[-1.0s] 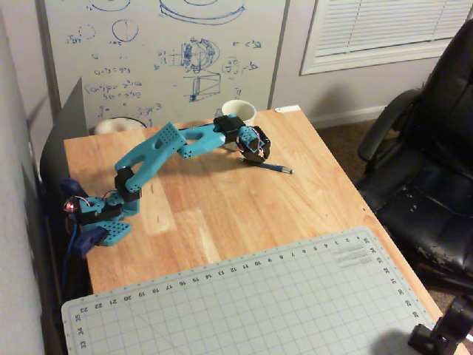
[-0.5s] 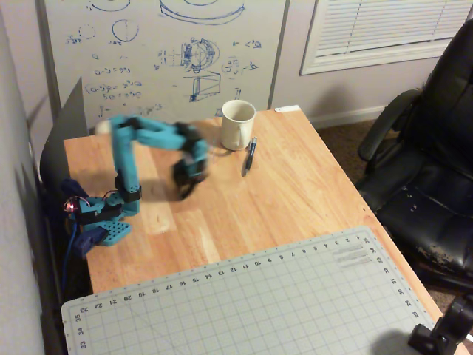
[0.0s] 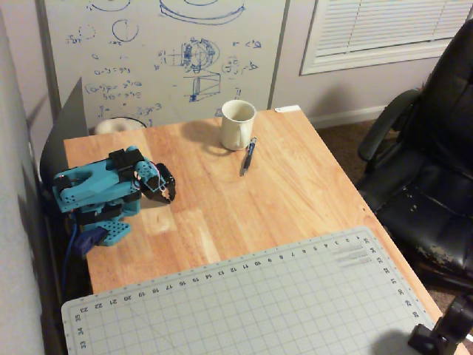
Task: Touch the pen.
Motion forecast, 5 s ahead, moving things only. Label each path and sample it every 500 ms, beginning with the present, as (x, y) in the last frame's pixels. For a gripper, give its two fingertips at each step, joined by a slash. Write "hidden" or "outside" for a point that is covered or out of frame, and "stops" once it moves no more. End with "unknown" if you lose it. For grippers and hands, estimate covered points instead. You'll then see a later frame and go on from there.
robot gripper: (169, 203)/(172, 201) (169, 203)/(174, 200) (172, 197)/(177, 195) (188, 170)/(192, 169) (223, 146)/(228, 145) (245, 152)/(250, 150) (245, 157)/(249, 155) (245, 162)/(249, 161) stops

